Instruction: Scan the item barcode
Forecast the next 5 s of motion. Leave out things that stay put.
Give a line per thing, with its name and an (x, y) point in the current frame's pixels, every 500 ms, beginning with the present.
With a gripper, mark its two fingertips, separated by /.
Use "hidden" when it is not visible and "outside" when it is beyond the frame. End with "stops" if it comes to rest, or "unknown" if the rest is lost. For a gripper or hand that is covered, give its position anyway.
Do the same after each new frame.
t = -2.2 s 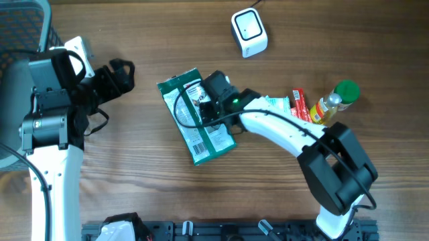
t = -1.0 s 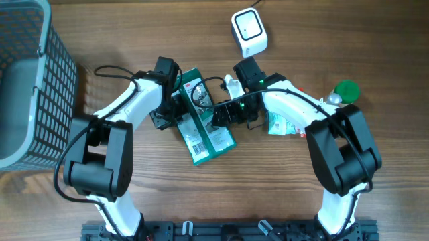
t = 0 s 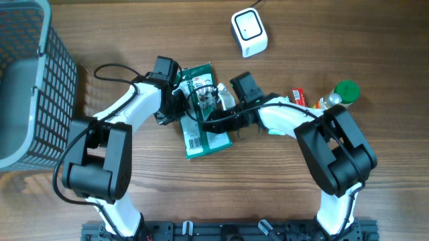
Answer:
green and white pouch: (202, 110) (202, 109) (200, 109) (199, 59) (220, 7) (220, 9) (217, 13) (215, 15) (218, 14) (221, 21) (224, 55)
robot's left gripper: (181, 114)/(182, 114) (179, 114)/(179, 113) (121, 106)/(148, 90) stops
robot's right gripper: (204, 128)/(210, 127) (206, 129)/(207, 129) (207, 129)/(207, 129) (217, 76)/(218, 75) (229, 9)/(229, 9) (234, 7)/(234, 6) (232, 18)/(233, 18) (237, 12)/(237, 11) (234, 29)/(234, 28) (231, 21)/(231, 21) (239, 90)/(242, 87)

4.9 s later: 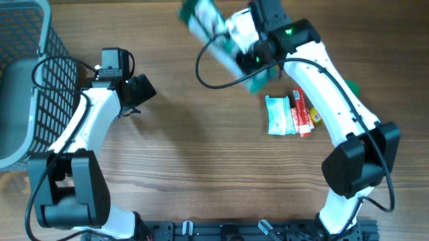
green and white pouch: (227, 44) (215, 98) (210, 119) stops
robot's right gripper: (240, 67)/(241, 66) (226, 104)/(248, 94) (214, 80)/(238, 67) (211, 72)/(235, 59) (211, 72)/(235, 59) (211, 72)/(235, 59) (212, 64)/(238, 49) (245, 54)/(282, 20) (316, 136)/(369, 91) (307, 134)/(360, 106) (313, 122)/(356, 112)

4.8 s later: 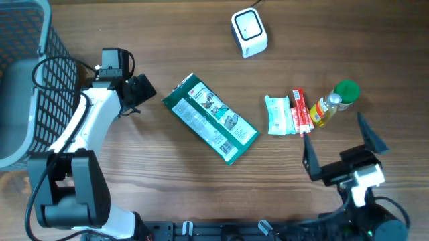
robot's left gripper: (121, 106)/(148, 90) (121, 106)/(148, 90) (121, 106)/(148, 90) (121, 106)/(148, 90) (118, 102)/(145, 85) (73, 86)/(107, 66) (49, 127)/(86, 110) (64, 148)/(99, 135) (64, 122)/(101, 127) (99, 120)/(129, 117) (110, 129)/(143, 125)
robot's right gripper: (306, 132)/(356, 113) (303, 122)/(341, 116) (296, 128)/(332, 120) stops

